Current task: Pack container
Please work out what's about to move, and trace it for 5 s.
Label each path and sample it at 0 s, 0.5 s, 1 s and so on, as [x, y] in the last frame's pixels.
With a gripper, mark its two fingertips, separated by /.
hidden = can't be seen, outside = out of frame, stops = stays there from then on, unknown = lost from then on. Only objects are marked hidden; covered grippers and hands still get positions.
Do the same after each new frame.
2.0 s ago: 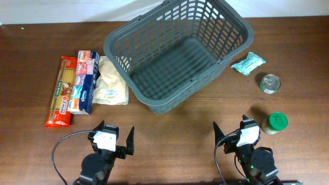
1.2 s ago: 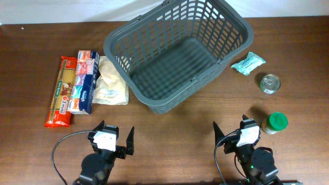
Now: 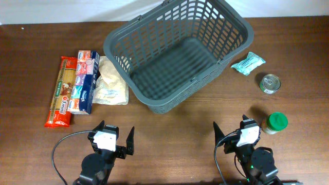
robot's left gripper: [107, 123]/[133, 128] [107, 123]/[133, 128] [107, 122]/[133, 128] [107, 122]/[133, 128] [107, 122]/[133, 128] [107, 122]/[133, 128] [116, 121]/[140, 129] [120, 127]/[143, 137] [106, 114]/[135, 125] [128, 94]/[151, 99] [137, 119]/[137, 119]
robot's right gripper: [216, 123]/[241, 116] [214, 123]/[236, 119] [209, 130]/[224, 130] [229, 70]/[229, 70] [231, 19]/[231, 19] [231, 35]/[231, 35] [228, 51]/[228, 51] [221, 47]/[221, 47] [226, 38]/[226, 38] stops

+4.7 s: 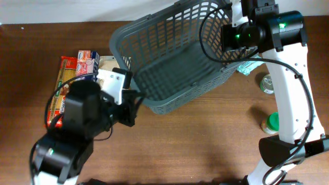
grey plastic basket: [183, 56] [183, 56] [183, 53] [181, 48] [184, 47] [187, 47] [189, 47] stops
robot's left gripper: [141, 95]/[142, 95] [155, 129]/[155, 129] [170, 120]/[170, 120] [157, 98]/[157, 98] [157, 96]/[157, 96] [143, 88]/[143, 88] [138, 82]/[138, 82] [116, 87]/[116, 87] [80, 109]/[80, 109] [73, 109]/[73, 109] [71, 103]/[77, 102]
robot's right gripper: [226, 40]/[226, 40] [226, 40]/[226, 40] [227, 41]/[227, 41] [241, 41]/[241, 41] [239, 44]/[239, 44] [236, 59]/[236, 59] [236, 65]/[236, 65] [249, 43]/[249, 43] [273, 60]/[273, 60] [281, 109]/[281, 109] [267, 114]/[304, 121]

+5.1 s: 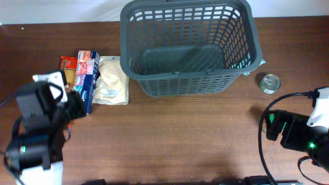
Kleenex tissue multipack: [84, 82] [84, 82] [84, 82] [84, 82] [84, 82] [83, 80] [80, 48] [92, 24] [161, 30] [187, 41] [182, 62]
robot's left gripper: [69, 98]/[79, 95] [55, 98]/[81, 88] [62, 87]/[86, 82] [70, 86]/[93, 83] [77, 86]/[100, 86] [85, 86]/[89, 86] [72, 66]/[77, 66] [96, 9]/[103, 13] [182, 24]/[183, 30] [179, 43]/[179, 49] [172, 23]/[178, 53]

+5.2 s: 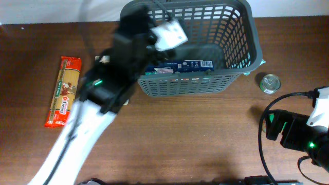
red spaghetti packet: [63, 91] [63, 91] [63, 91] [63, 91] [63, 91] [61, 90] [59, 88] [58, 68] [100, 26] [161, 8] [173, 12]
robot's left gripper: [145, 7]/[167, 36] [26, 60]/[65, 54] [45, 89]/[74, 82] [54, 91]/[80, 89] [60, 92]/[84, 92] [65, 92]/[71, 91] [66, 93]/[69, 93] [47, 70]/[50, 69] [113, 11]/[115, 12] [172, 8]/[172, 10] [174, 10]/[174, 11]

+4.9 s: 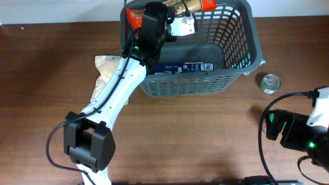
red spaghetti packet: [171, 10] [179, 20] [179, 41] [177, 52] stops
beige plastic pouch: [111, 81] [111, 81] [111, 81] [111, 81] [111, 81] [111, 81] [110, 80] [110, 78] [104, 64] [89, 28] [114, 21]
robot's left gripper: [174, 10]/[174, 11] [184, 26]/[184, 28] outside/[182, 18] [32, 43]/[73, 44] [68, 75]/[95, 73] [96, 74]/[120, 78] [103, 78]/[125, 82] [115, 81]/[119, 82] [110, 79]/[110, 79] [74, 28]/[75, 28] [160, 20]/[160, 20]

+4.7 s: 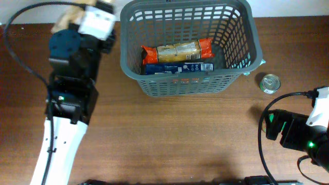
Kleenex tissue multipack: [179, 72] [179, 72] [179, 72] [180, 69] [180, 63] stops
beige plastic pouch: [83, 14] [135, 26] [186, 38] [188, 61] [183, 71] stops
robot's left gripper: [102, 9]/[102, 9] [180, 39]/[180, 39] [182, 48]/[182, 49] [171, 25]/[184, 58] [92, 45]/[127, 66] [67, 99]/[101, 110] [85, 96]/[115, 114] stops
robot's right gripper: [266, 113]/[304, 121] [266, 113]/[304, 121] [266, 113]/[304, 121] [266, 113]/[304, 121] [266, 113]/[304, 121] [266, 113]/[304, 121] [266, 113]/[304, 121] [266, 114]/[304, 121] [259, 105]/[294, 111] [277, 57]/[308, 71] [279, 37]/[295, 56]

